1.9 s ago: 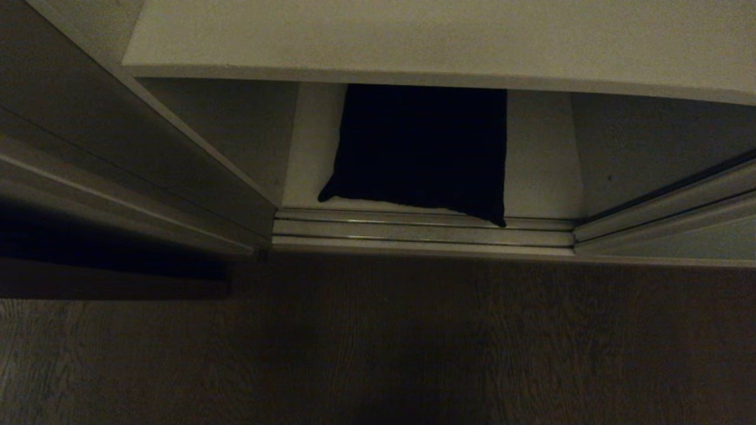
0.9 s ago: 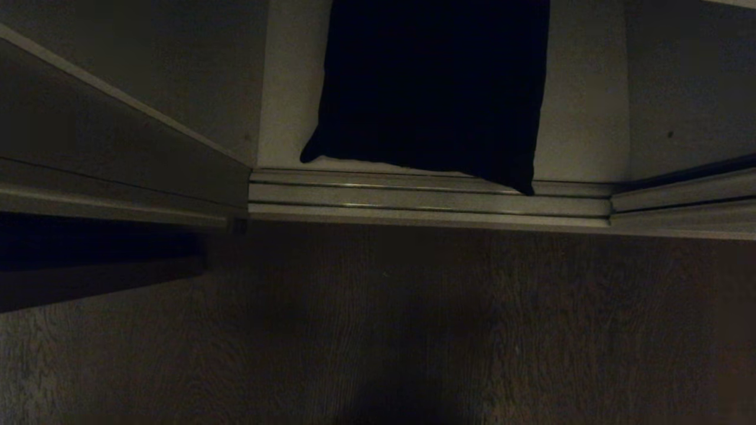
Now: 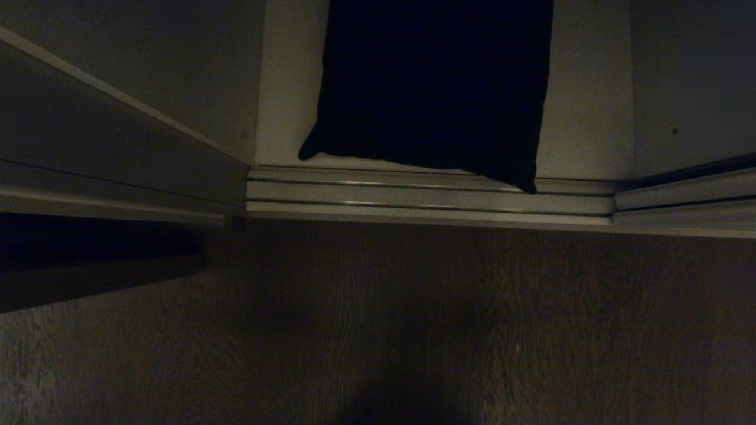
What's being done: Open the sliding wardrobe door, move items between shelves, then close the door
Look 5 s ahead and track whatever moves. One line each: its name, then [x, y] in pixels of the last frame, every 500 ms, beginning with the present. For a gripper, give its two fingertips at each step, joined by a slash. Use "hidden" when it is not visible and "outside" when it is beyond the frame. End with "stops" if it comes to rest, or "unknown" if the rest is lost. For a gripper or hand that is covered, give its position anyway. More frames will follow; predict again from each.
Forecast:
robot's left gripper: outside outside [106, 401]/[107, 401] [216, 382]/[217, 383] [302, 351]/[303, 351] [354, 265]/[354, 265] [359, 187]/[360, 187] [332, 180]/[343, 177] [313, 160]/[347, 145] [308, 150]/[351, 129] [306, 151]/[349, 127]

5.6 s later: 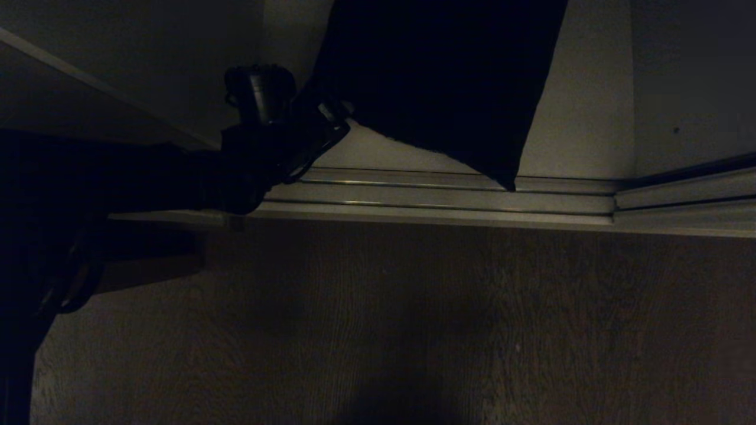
black and houndstooth cushion: [435, 71] [434, 71] [433, 72] [434, 71] [438, 70] [443, 70] [447, 70] [451, 72] [452, 79] [454, 85] [455, 88]
robot's left gripper: [313, 138]/[352, 109] [315, 129]/[354, 99] [320, 132]/[358, 104] [322, 128]/[359, 99] [328, 126]/[365, 97] [340, 114]/[357, 100] [358, 110]/[360, 109] [371, 124]/[373, 122] [380, 141]/[382, 140] [382, 156]/[385, 155] [385, 167]/[387, 166]

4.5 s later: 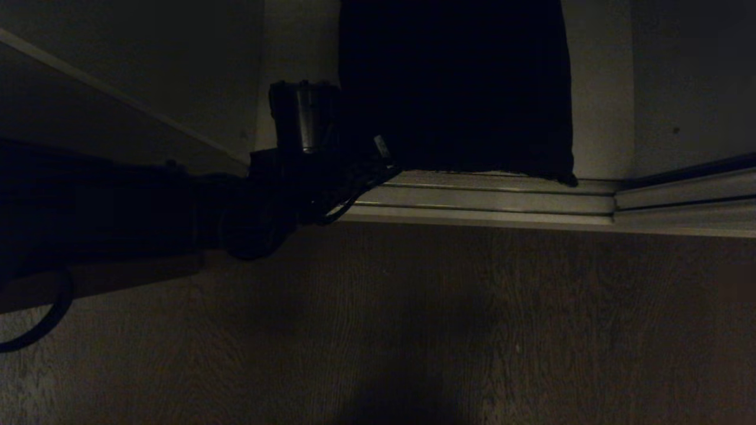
robot's left gripper: [382, 158]/[384, 157] [385, 167]/[387, 166] [381, 166]/[384, 165] [380, 175]/[382, 174] [381, 175]/[384, 174] [383, 168]/[385, 166] [384, 173]/[386, 172] [384, 159]/[387, 157] [384, 148]/[387, 147] [384, 146]/[386, 145] [384, 154]/[387, 152]
robot's right gripper: outside outside outside outside outside [693, 363]/[694, 363] [612, 312]/[613, 312] [605, 294]/[606, 294] [611, 280]/[622, 281] [580, 267]/[605, 270] [571, 235]/[593, 243]

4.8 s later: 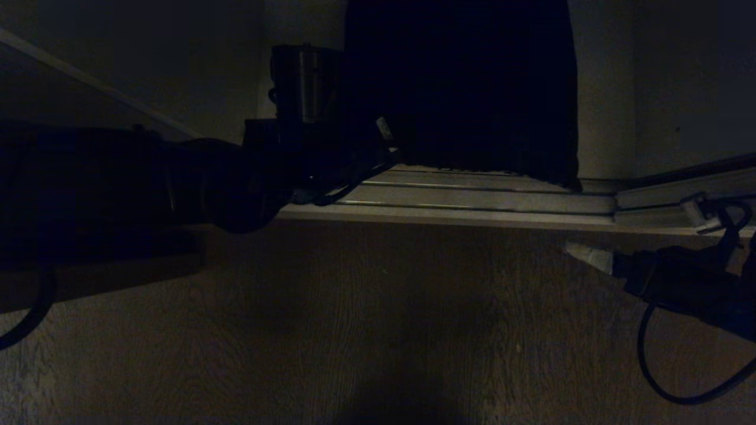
black and houndstooth cushion: [459, 85] [460, 87] [462, 86] [461, 87] [462, 89] [463, 90] [464, 92] [470, 97] [481, 106] [504, 132] [549, 165]
robot's left gripper: [384, 149]/[387, 148] [388, 157]/[390, 156] [390, 154]/[392, 152] [388, 158]/[390, 157] [390, 163]/[392, 162] [394, 161]/[397, 160] [394, 164]/[396, 163] [396, 172]/[399, 170] [415, 186]/[419, 185] [428, 203]/[432, 203] [436, 203]/[440, 202]
robot's right gripper: [570, 250]/[594, 256] [567, 223]/[589, 232] [555, 212]/[577, 221] [561, 185]/[582, 198] [568, 160]/[586, 176] [564, 163]/[582, 179] [566, 170]/[574, 178] [564, 184]/[564, 185] [569, 195]/[569, 195] [588, 217]/[588, 218] [641, 245]/[641, 245]

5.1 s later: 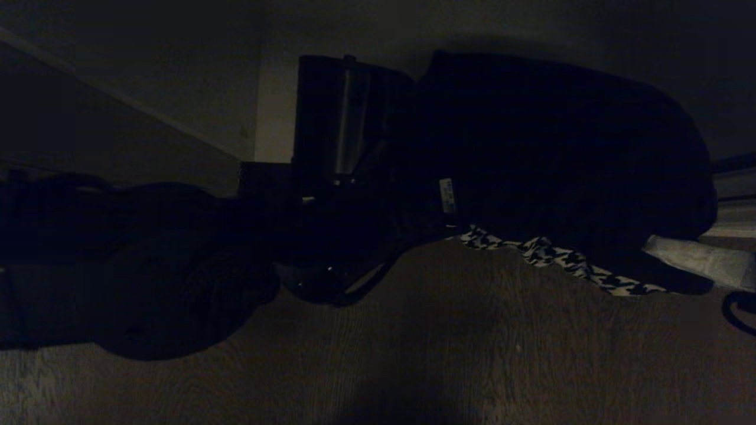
black and houndstooth cushion: [555, 170] [565, 195] [565, 212] [565, 219] [565, 225] [565, 230] [563, 261] [562, 286] [562, 288] stops
robot's left gripper: [436, 203]/[439, 203] [430, 195]/[434, 195] [424, 191]/[429, 191] [416, 184]/[421, 184] [417, 187]/[422, 187] [415, 193]/[420, 193] [415, 202]/[419, 202] [415, 222]/[420, 222] [414, 220]/[419, 220] [413, 212]/[418, 212] [417, 208]/[422, 208]
robot's right gripper: [652, 246]/[651, 246] [713, 267]/[712, 267] [722, 309]/[720, 309] [747, 317]/[745, 317] [745, 325]/[742, 325] [742, 328]/[740, 327] [740, 334]/[738, 334] outside outside outside outside

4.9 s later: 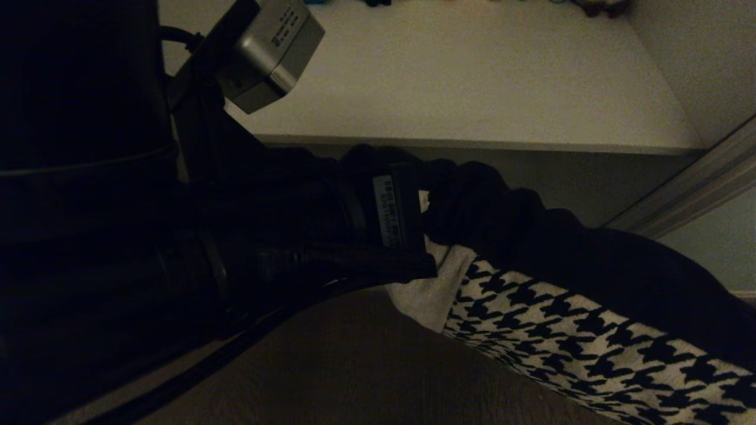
black and houndstooth cushion: [563, 293] [565, 297] [566, 301] [566, 300] [562, 267] [539, 172] [506, 111] [508, 63] [484, 79] stops
robot's left gripper: [416, 209]/[421, 209] [418, 208]/[423, 208] [418, 212]/[423, 212] [418, 213]/[423, 213] [414, 167]/[420, 167] [402, 66]/[408, 64] outside outside outside outside outside

